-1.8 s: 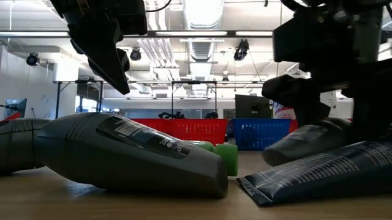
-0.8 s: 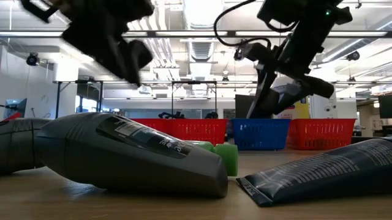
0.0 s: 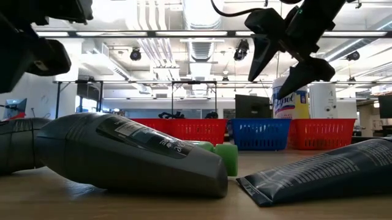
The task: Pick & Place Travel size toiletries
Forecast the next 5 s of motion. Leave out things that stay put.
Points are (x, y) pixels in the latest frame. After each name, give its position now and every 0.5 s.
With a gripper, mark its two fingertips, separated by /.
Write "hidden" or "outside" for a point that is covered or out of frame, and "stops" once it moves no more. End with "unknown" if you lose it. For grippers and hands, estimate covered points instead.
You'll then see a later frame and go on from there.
gray roll-on deodorant: (11, 145) (11, 145) (11, 145) (11, 145) (11, 145) (14, 145) (61, 112) (135, 82) (168, 71) (177, 69) (182, 68)
robot's left gripper: outside (9, 128)/outside outside (10, 152)/outside outside outside (68, 133)/(59, 132) (136, 95)/(132, 88) (170, 86)/(171, 77) (180, 81)/(182, 72) (181, 82)/(183, 73)
robot's right gripper: (251, 81)/(277, 98) (259, 83)/(285, 99) (264, 84)/(290, 100) (264, 84)/(290, 100) (267, 87)/(294, 101) (268, 84)/(293, 101) (222, 39)/(247, 83) (192, 42)/(218, 90) (182, 38)/(206, 86) (178, 43)/(199, 85) (183, 50)/(195, 76)

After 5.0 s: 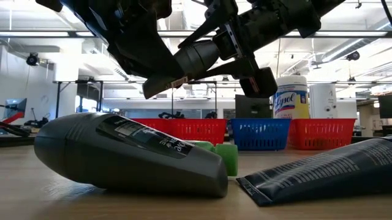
gray roll-on deodorant: (182, 68) (219, 69) (263, 87) (251, 117) (249, 118) stops
gray Dove roll-on deodorant: (130, 155) (130, 155) (130, 155) (130, 155) (130, 155) (139, 138) (164, 97) (188, 56) (211, 30) (227, 21) (232, 20)
small green bottle: (186, 157) (186, 157) (186, 157) (186, 157) (186, 157) (187, 157) (190, 157) (193, 157) stops
robot's left gripper: (181, 82)/(183, 73) (148, 75)/(148, 56) (132, 73)/(131, 66) (130, 82)/(114, 77) (135, 80)/(98, 49) (132, 127)/(48, 106) (137, 176)/(70, 198) (147, 105)/(126, 93) (208, 51)/(210, 43) (228, 38)/(232, 30) (232, 33)/(236, 24)
robot's right gripper: (183, 50)/(195, 76) (214, 54)/(227, 73) (257, 77)/(273, 84) (237, 87)/(261, 92) (262, 69)/(284, 74) (286, 59)/(306, 69) (295, 62)/(313, 72) (305, 50)/(322, 65) (263, 6)/(272, 38) (247, 4)/(259, 44) (238, 8)/(247, 42)

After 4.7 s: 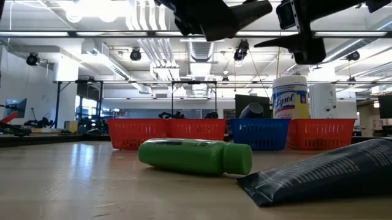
gray Dove roll-on deodorant: (231, 19) (233, 21) (237, 26) (239, 30) (234, 51) (223, 99) (214, 137) (216, 137) (224, 137) (233, 117) (243, 96)
robot's left gripper: (232, 34)/(236, 25) (234, 37)/(238, 28) (241, 42)/(246, 34) (239, 45)/(245, 38) (230, 57)/(234, 49) (239, 70)/(249, 64) (199, 86)/(198, 76) (195, 134)/(217, 126) (201, 158)/(215, 161) (225, 90)/(239, 81) (251, 85)/(263, 72)
robot's right gripper: (243, 8)/(254, 46) (239, 7)/(247, 40) (241, 12)/(249, 38) (243, 23)/(249, 40) (246, 35)/(252, 49) (252, 64)/(254, 68) (272, 66)/(278, 81) (270, 75)/(283, 95) (280, 63)/(295, 84) (285, 48)/(298, 68) (294, 36)/(311, 56)

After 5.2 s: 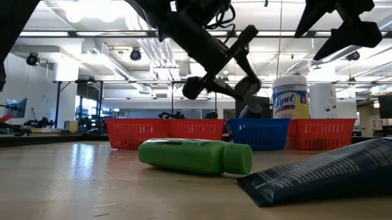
gray Dove roll-on deodorant: (247, 88) (267, 62) (271, 46) (271, 45) (271, 44) (272, 43) (276, 51) (275, 84) (267, 110) (261, 121) (263, 122)
robot's left gripper: (242, 97)/(255, 85) (262, 75)/(274, 61) (269, 57)/(279, 42) (268, 56)/(278, 40) (268, 56)/(278, 41) (270, 55)/(280, 39) (265, 60)/(281, 38) (211, 66)/(226, 46) (180, 74)/(192, 56) (177, 73)/(172, 53) (172, 91)/(121, 81)
robot's right gripper: (296, 40)/(314, 60) (291, 29)/(309, 52) (272, 24)/(289, 50) (262, 28)/(277, 51) (262, 34)/(275, 52) (261, 33)/(275, 53) (264, 41)/(275, 55) (262, 86)/(276, 96) (253, 97)/(270, 109) (249, 83)/(273, 101) (301, 59)/(330, 81)

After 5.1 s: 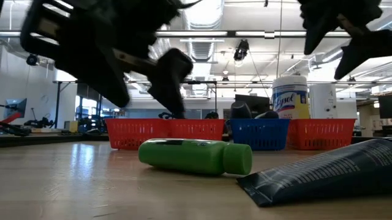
small green bottle: (195, 156) (195, 156) (203, 145) (235, 95) (267, 45) (273, 37) (273, 36) (280, 57) (314, 81) (324, 115) (322, 134)
robot's left gripper: (180, 110)/(130, 101) (185, 169)/(144, 170) (189, 154)/(176, 153) (254, 57)/(255, 46) (259, 54)/(261, 46) (259, 55)/(261, 47) (259, 55)/(261, 47) (249, 62)/(255, 46) (207, 51)/(210, 43) (188, 69)/(186, 63) (188, 71)/(178, 56)
robot's right gripper: (307, 56)/(336, 79) (323, 45)/(351, 73) (322, 27)/(357, 67) (293, 19)/(321, 63) (283, 13)/(305, 51) (278, 13)/(293, 41) (280, 23)/(288, 37) (285, 46)/(292, 56) (314, 67)/(323, 72) (316, 101)/(328, 102) (324, 96)/(348, 97)

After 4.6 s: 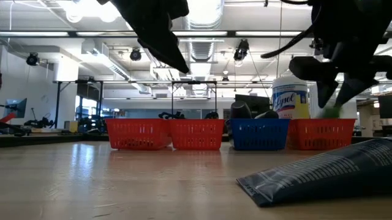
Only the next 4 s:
small green bottle: (326, 121) (321, 138) (320, 141) (320, 141) (320, 141) hidden hidden (320, 141) (320, 141)
dark navy squeeze tube: (334, 172) (334, 172) (334, 172) (334, 172) (334, 172) (331, 164) (311, 129) (223, 45) (163, 31)
robot's left gripper: (187, 71)/(184, 64) (193, 72)/(182, 56) (222, 101)/(226, 87) (295, 117)/(334, 101) (313, 125)/(386, 106) (307, 178)/(374, 210) (289, 156)/(298, 160) (224, 25)/(226, 20) (150, 34)/(151, 30)
robot's right gripper: (320, 106)/(335, 106) (326, 90)/(351, 92) (359, 71)/(384, 82) (372, 71)/outside (375, 72)/outside (374, 72)/outside (369, 42)/outside outside/(342, 25) outside/(255, 24)

